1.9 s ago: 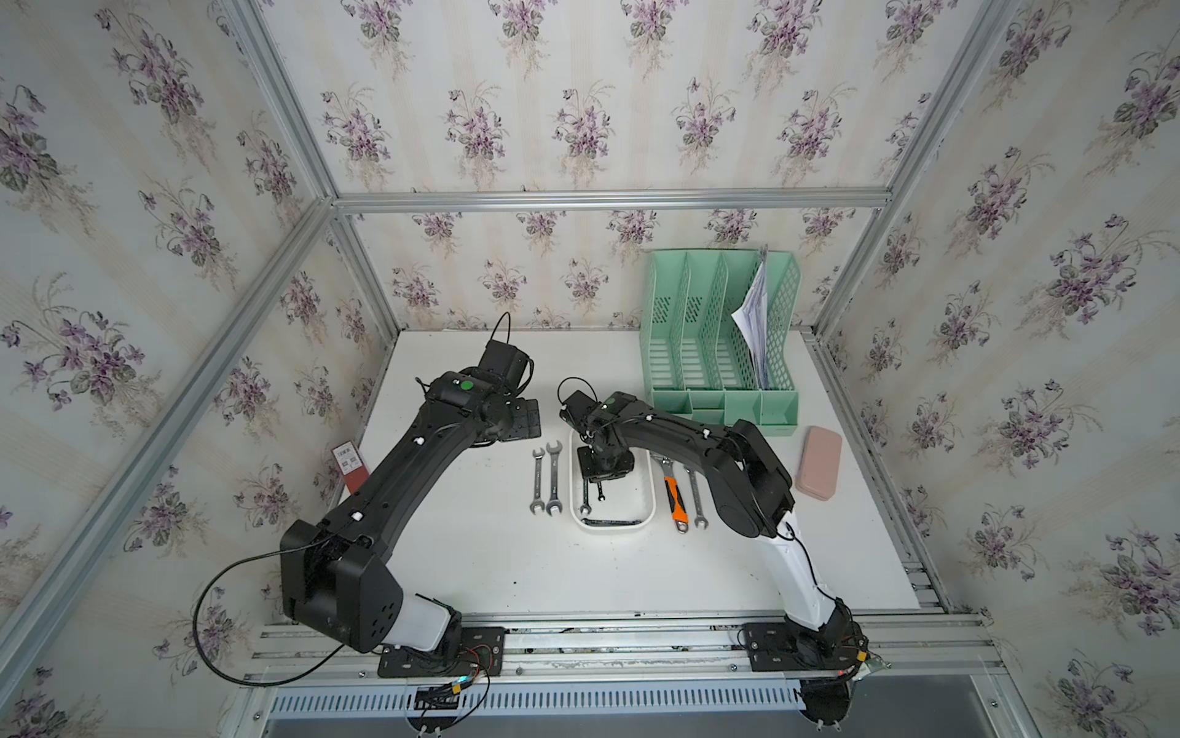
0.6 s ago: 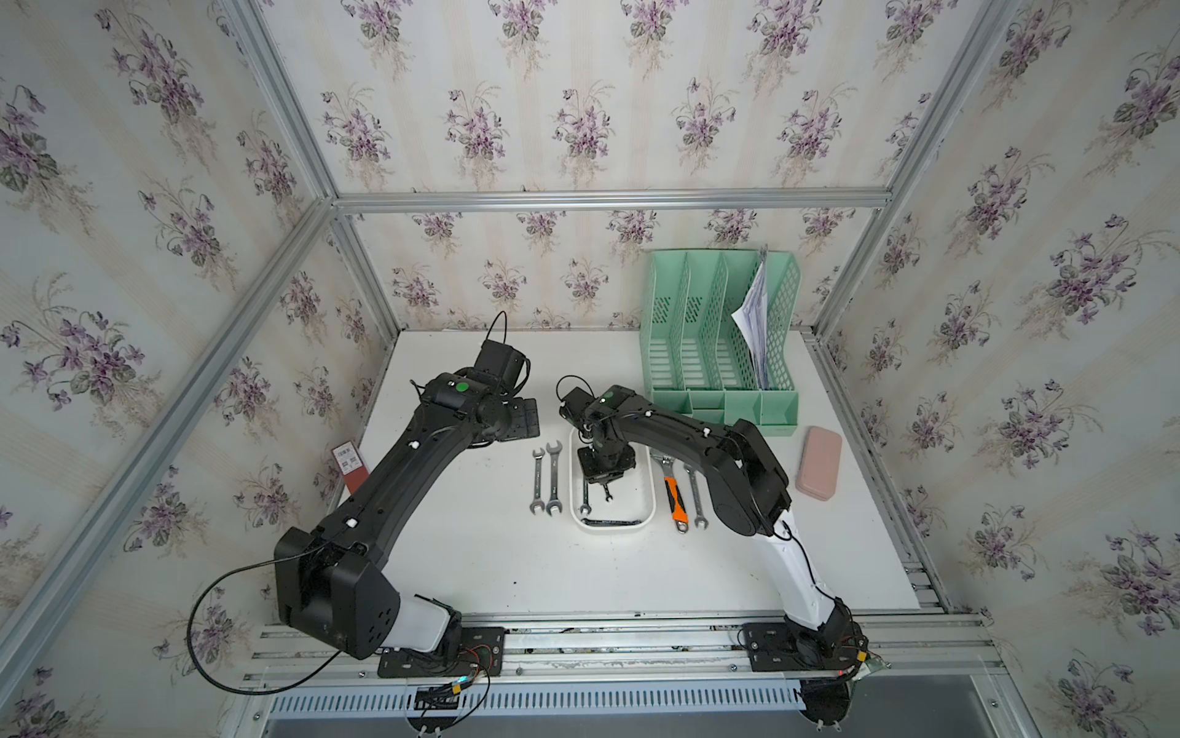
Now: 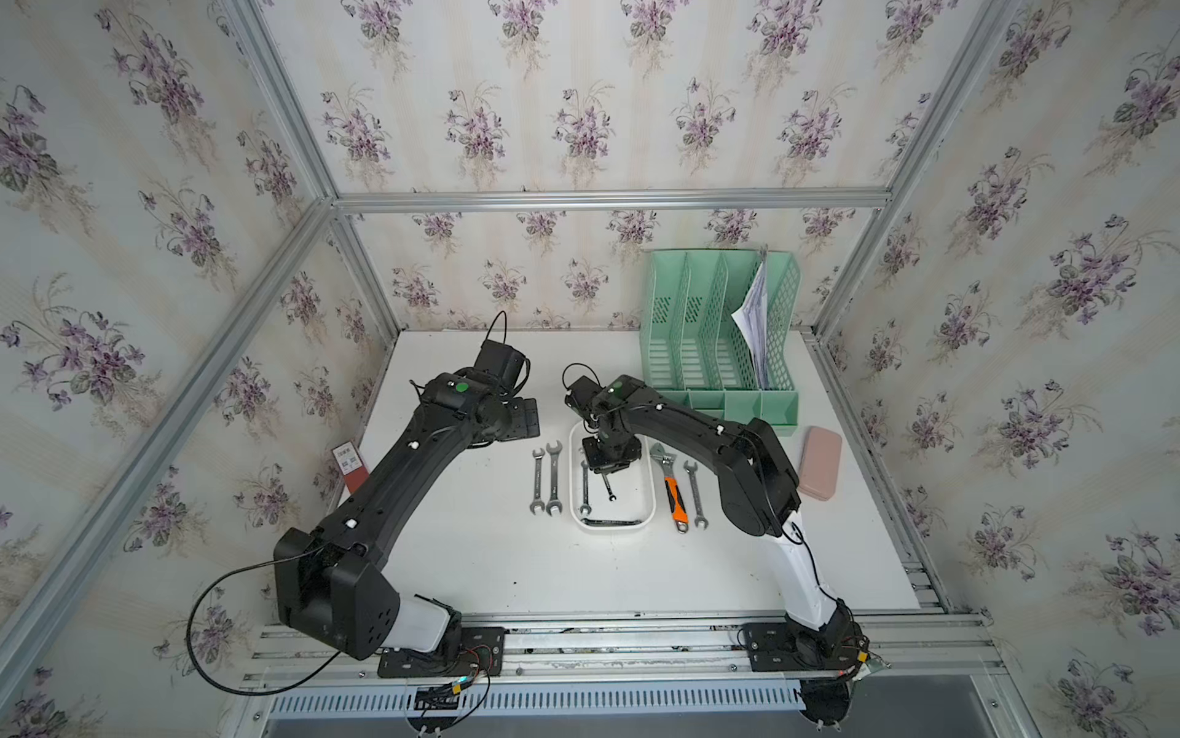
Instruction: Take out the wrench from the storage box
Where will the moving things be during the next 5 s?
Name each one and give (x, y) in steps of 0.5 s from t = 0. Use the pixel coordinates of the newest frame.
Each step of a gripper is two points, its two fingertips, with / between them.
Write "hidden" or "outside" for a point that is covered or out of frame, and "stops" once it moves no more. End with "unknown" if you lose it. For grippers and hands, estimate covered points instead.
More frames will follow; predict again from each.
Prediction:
small silver wrench: (607, 483) (607, 483) (608, 482) (608, 480) (607, 478) (607, 478) (609, 476) (610, 472) (614, 456) (647, 461) (684, 472)
robot's right gripper: (606, 471)/(611, 470) (602, 482)/(613, 479) (607, 483)/(610, 482) (607, 480)/(610, 479) (607, 467)/(608, 467) (604, 477)/(613, 475) (607, 479)/(611, 478) (606, 475)/(610, 474) (612, 457)/(616, 456) (657, 456)/(660, 455) (684, 469)/(686, 469)

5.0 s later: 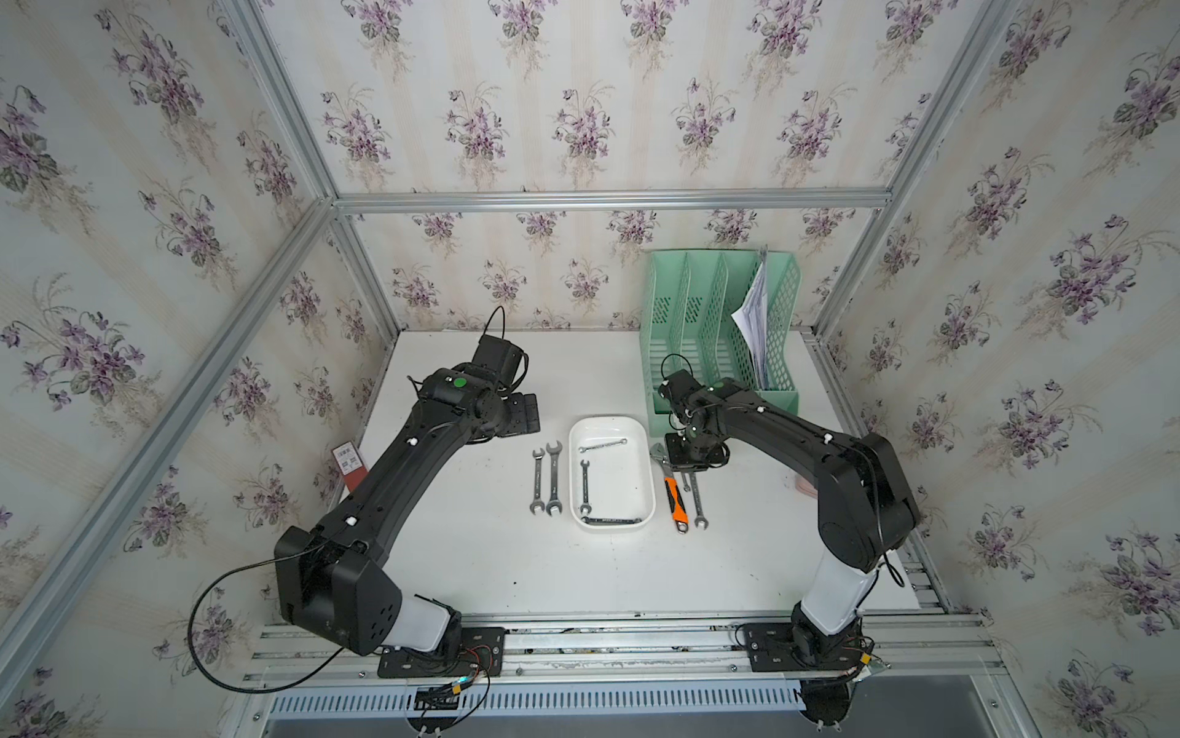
robot's left gripper: (481, 428)/(529, 420) (481, 431)/(530, 422) (512, 430)/(559, 427) (577, 444)/(608, 449) (585, 472)/(602, 476) (578, 481)/(603, 486) (587, 480)/(610, 483) (583, 482)/(604, 485) (595, 485)/(606, 486) (598, 484)/(603, 484) (595, 469)/(600, 470)

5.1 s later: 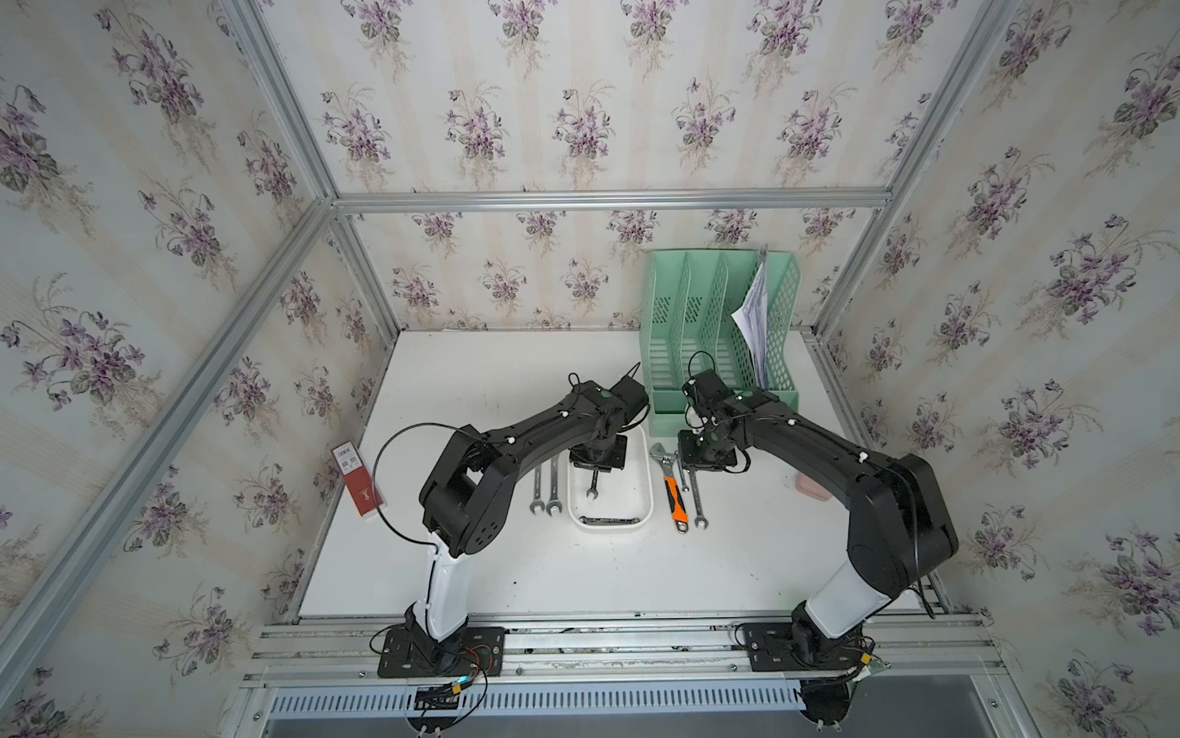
medium silver wrench: (596, 470) (557, 459) (536, 465) (524, 475) stops
robot's left gripper: (594, 466)/(600, 467) (558, 444)/(565, 444) (524, 466)/(530, 466) (521, 472)/(528, 472) (520, 463)/(533, 462) (548, 454)/(571, 451) (565, 472)/(590, 468) (571, 475)/(588, 472) (568, 480)/(578, 478) stops
robot's right gripper: (684, 465)/(695, 466) (682, 461)/(694, 462) (681, 457)/(694, 458) (681, 455)/(693, 456) (672, 443)/(684, 443) (621, 444)/(634, 436) (602, 457)/(610, 444) stops

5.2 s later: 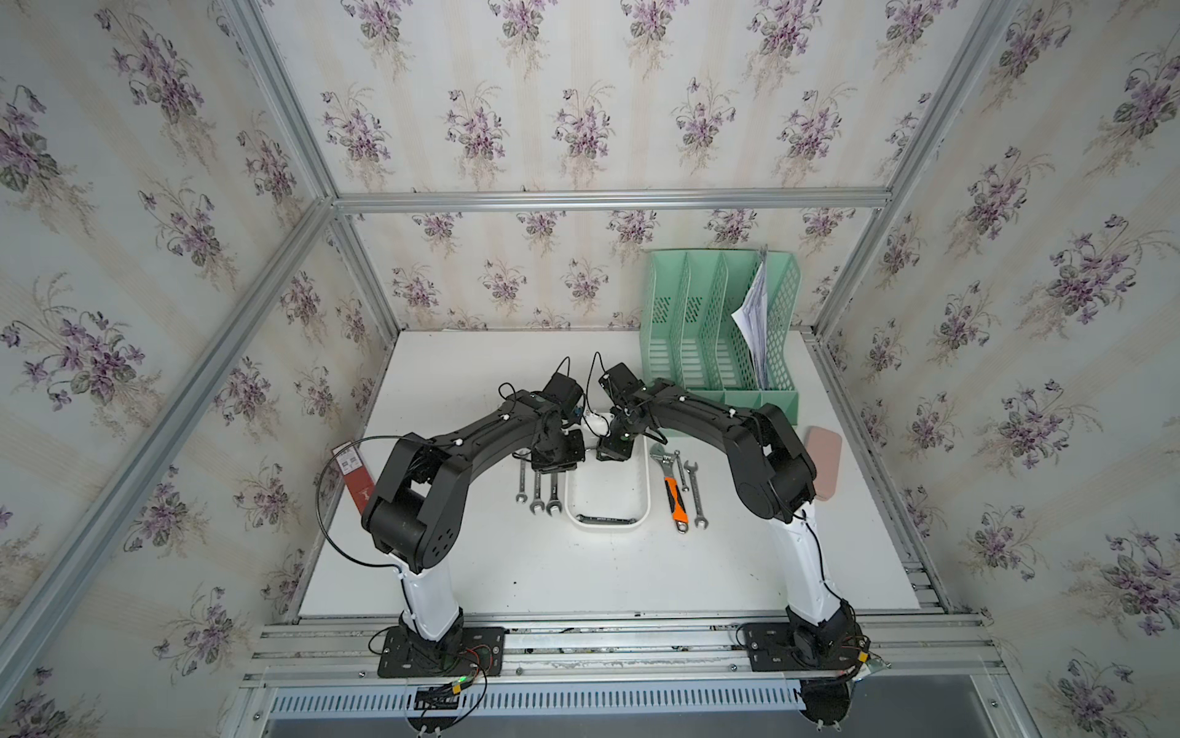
thin silver wrench: (603, 446) (610, 450) (616, 456) (616, 457) (616, 458) (616, 459) (618, 467) stops
robot's right gripper: (599, 459)/(603, 444) (608, 463)/(613, 452) (621, 466)/(628, 458) (625, 464)/(636, 456) (615, 468)/(626, 460) (620, 467)/(627, 462) (622, 470)/(625, 468) (626, 462)/(629, 461) (622, 473)/(631, 466) stops

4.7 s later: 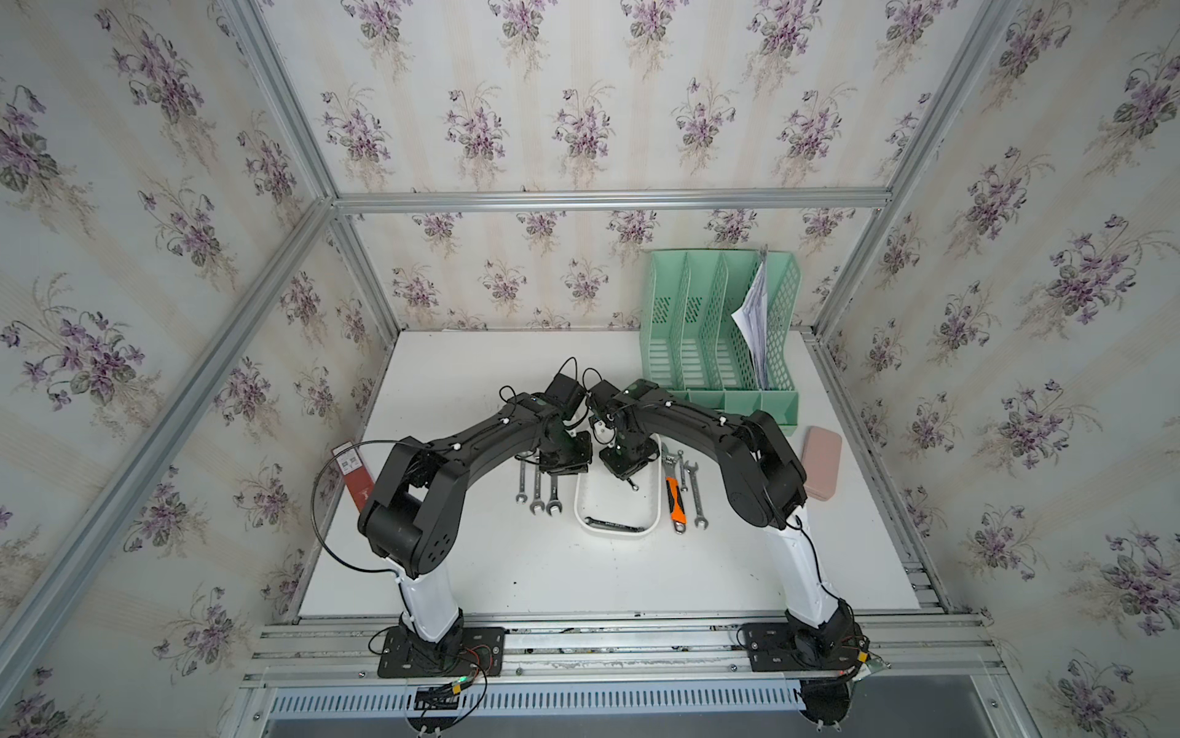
thin silver wrench: (621, 472) (622, 472) (623, 470) (623, 472) (625, 477) (624, 478) (621, 478) (622, 476) (626, 474) (635, 468) (669, 469)
robot's right gripper: (623, 478)/(627, 475) (623, 473)/(626, 471) (621, 461)/(626, 458) (613, 472)/(624, 465) (614, 474)/(625, 468) (620, 482)/(632, 476) (620, 488)/(631, 482) (624, 487)/(625, 486) (628, 480)/(628, 480) (631, 471)/(632, 471) (673, 468)/(674, 467)

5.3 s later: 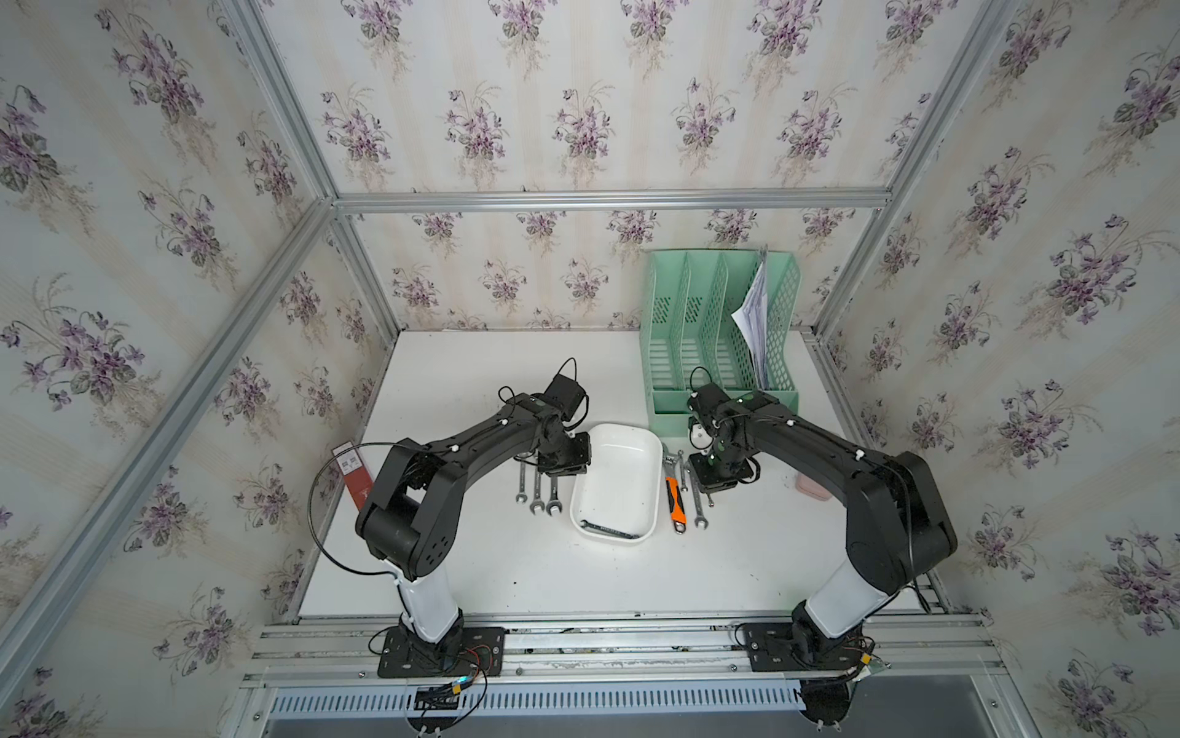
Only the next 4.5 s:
robot's left gripper: (579, 472)/(586, 471) (579, 472)/(586, 470) (571, 469)/(589, 466) (576, 467)/(600, 473) (606, 498)/(627, 526) (613, 519)/(630, 553) (612, 501)/(628, 536) (603, 460)/(626, 491) (565, 474)/(597, 489) (561, 515)/(579, 518)
robot's right gripper: (706, 491)/(707, 491) (710, 499)/(711, 499) (705, 488)/(720, 485) (672, 466)/(686, 465) (651, 463)/(666, 463) (649, 458)/(663, 459) (650, 456)/(664, 457) (652, 452)/(666, 452) (657, 440)/(671, 440) (658, 442)/(671, 441)

